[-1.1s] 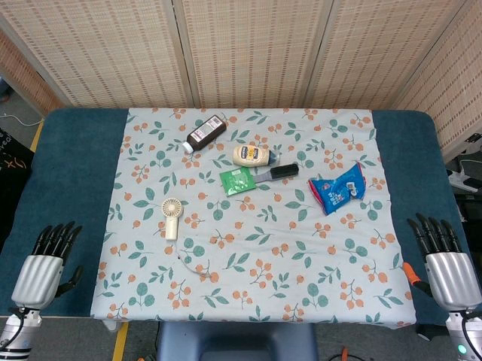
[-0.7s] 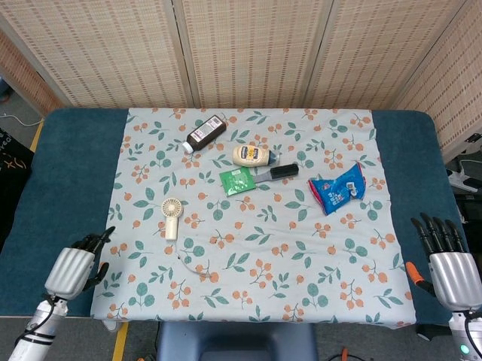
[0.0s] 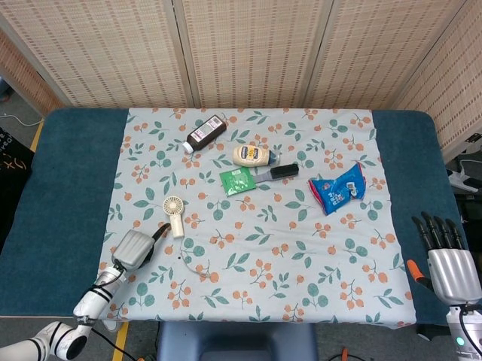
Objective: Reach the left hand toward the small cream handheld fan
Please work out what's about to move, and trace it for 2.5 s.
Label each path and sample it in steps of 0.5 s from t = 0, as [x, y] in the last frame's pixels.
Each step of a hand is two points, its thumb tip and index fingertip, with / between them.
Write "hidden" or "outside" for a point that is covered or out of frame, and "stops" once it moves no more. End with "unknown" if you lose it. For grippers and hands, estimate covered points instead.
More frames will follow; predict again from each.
left robot hand: [151, 250]/[169, 224] [153, 242]/[170, 218] [157, 240]/[174, 216] [157, 243]/[173, 218] [155, 244]/[172, 219] [127, 250]/[139, 219]

